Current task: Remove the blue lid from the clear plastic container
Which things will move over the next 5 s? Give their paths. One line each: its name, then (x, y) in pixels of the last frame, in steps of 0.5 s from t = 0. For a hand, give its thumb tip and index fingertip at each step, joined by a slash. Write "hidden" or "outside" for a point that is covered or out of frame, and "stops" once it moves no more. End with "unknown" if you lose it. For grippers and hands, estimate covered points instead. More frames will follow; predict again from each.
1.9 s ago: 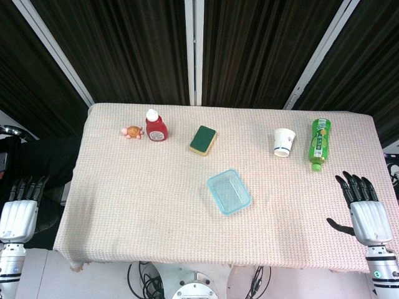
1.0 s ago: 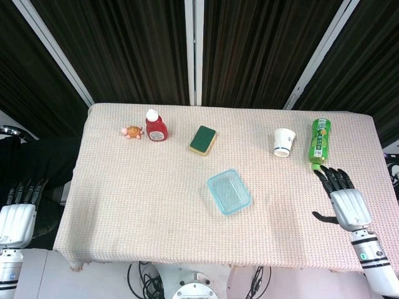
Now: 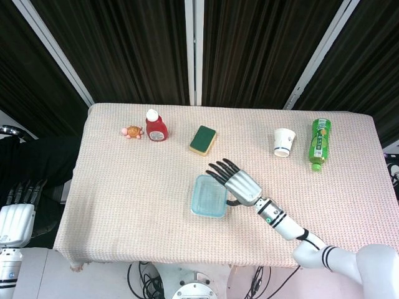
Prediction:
blue plastic lid: (209, 196) (203, 199) (203, 200) (207, 202) (212, 204) (213, 204) (213, 204) (212, 202) (209, 199) (209, 198) (209, 192)
clear plastic container: (209, 197) (203, 201) (203, 201) (207, 203) (212, 205) (213, 206) (213, 206) (212, 204) (209, 201) (209, 200) (209, 193)
left robot hand: (54, 226)/(46, 180) (54, 227)/(46, 181) (54, 226)/(48, 180) (56, 225)/(51, 179) (94, 219)/(99, 177) (158, 225)/(180, 191) (202, 229)/(233, 201) (200, 218)/(225, 187) (188, 210)/(210, 177) (192, 210)/(216, 179) (194, 205)/(211, 172)
right robot hand: (226, 202)/(206, 171) (210, 215)/(189, 191) (205, 199)/(181, 176) (216, 195)/(192, 171) (235, 197)/(216, 171) (267, 195)/(259, 163) (294, 195)/(294, 157) (297, 196)/(299, 158) (297, 198)/(299, 160) (296, 202)/(297, 166) (265, 213)/(258, 183)

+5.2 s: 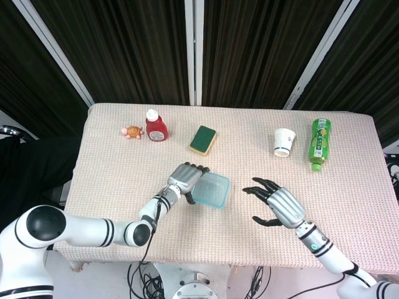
blue plastic lid: (208, 189) (204, 184) (204, 183) (204, 183) (205, 181) (205, 182) (205, 184) (205, 181) (218, 169) (241, 154) (249, 159)
clear plastic container: (208, 191) (204, 185) (204, 185) (204, 185) (204, 184) (204, 185) (204, 189) (205, 192) (207, 194) stops
left robot hand: (195, 203)/(209, 169) (193, 200)/(204, 166) (194, 199)/(204, 165) (194, 199)/(204, 165) (195, 198)/(205, 164) (195, 199)/(206, 164) (196, 201)/(208, 164) (184, 195)/(197, 157) (158, 185)/(168, 146) (131, 177)/(132, 135) (109, 179)/(103, 136)
right robot hand: (252, 217)/(243, 190) (229, 207)/(219, 187) (220, 204)/(211, 189) (218, 202)/(211, 187) (219, 200)/(212, 185) (217, 197)/(212, 185) (213, 196)/(209, 187) (214, 191)/(209, 184) (227, 175)/(224, 168) (247, 156)/(245, 148) (256, 161)/(250, 142)

